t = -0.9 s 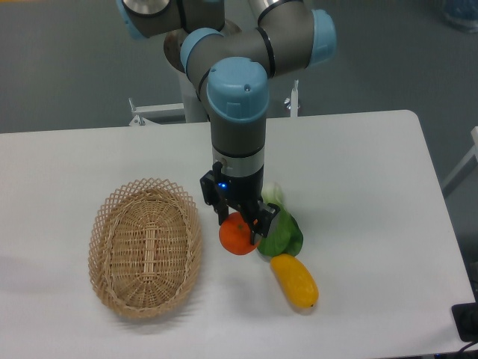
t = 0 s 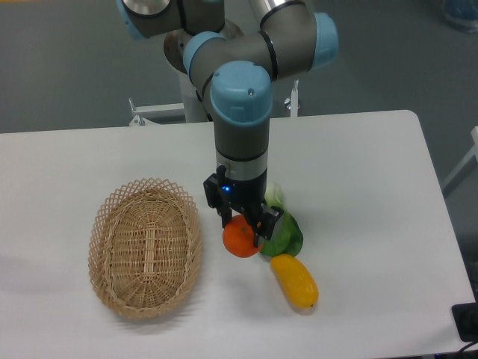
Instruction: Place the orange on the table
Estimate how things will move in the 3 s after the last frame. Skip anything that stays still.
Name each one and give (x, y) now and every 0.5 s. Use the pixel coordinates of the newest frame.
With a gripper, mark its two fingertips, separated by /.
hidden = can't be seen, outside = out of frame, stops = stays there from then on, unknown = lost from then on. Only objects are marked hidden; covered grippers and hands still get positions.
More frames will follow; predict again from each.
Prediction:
orange: (243, 236) (254, 268) (255, 290) (248, 300) (244, 303) stops
gripper: (255, 240)/(228, 225) (270, 270)/(242, 255) (275, 300)/(247, 287) (260, 304)/(233, 289) (258, 306)/(229, 290) (266, 309)/(228, 288) (281, 307)/(239, 287)

